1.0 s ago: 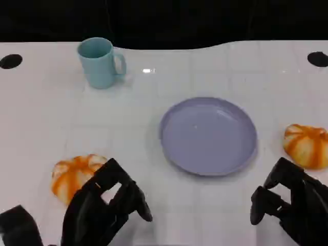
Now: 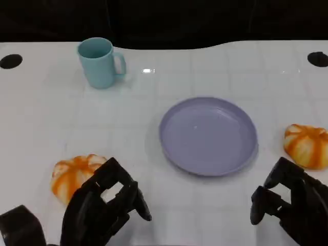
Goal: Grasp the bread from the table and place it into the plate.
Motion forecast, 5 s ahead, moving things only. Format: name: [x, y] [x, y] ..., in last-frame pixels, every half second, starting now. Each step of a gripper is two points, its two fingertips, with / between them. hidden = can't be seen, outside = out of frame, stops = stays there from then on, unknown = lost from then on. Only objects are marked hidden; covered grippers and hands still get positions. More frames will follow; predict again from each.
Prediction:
orange-striped bread bun: [80, 180] [80, 180] [82, 179] [83, 178] [83, 177] [84, 175] [87, 172] [92, 164] [113, 138] [140, 122] [174, 112]
left gripper: [135, 182]/[136, 186] [139, 197]/[147, 163] [123, 207]/[134, 150] [111, 205]/[122, 151] [102, 201]/[111, 155] [92, 198]/[100, 159] [91, 194]/[99, 159] [94, 185]/[101, 154] [117, 161]/[120, 128] [145, 145]/[147, 112] [174, 135]/[181, 102]

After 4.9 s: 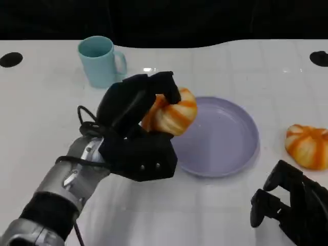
orange-striped bread bun: [169, 112] [193, 114] [204, 122] [213, 126] [204, 143] stops
left gripper: [170, 135]/[176, 102] [191, 135]/[201, 104] [202, 139]/[214, 112] [210, 141]/[230, 104] [212, 139]/[226, 94] [200, 137]/[214, 98] [179, 138]/[191, 103] [149, 143]/[159, 127] [133, 167]/[138, 168] [127, 176]/[131, 180] [125, 179]/[128, 183]

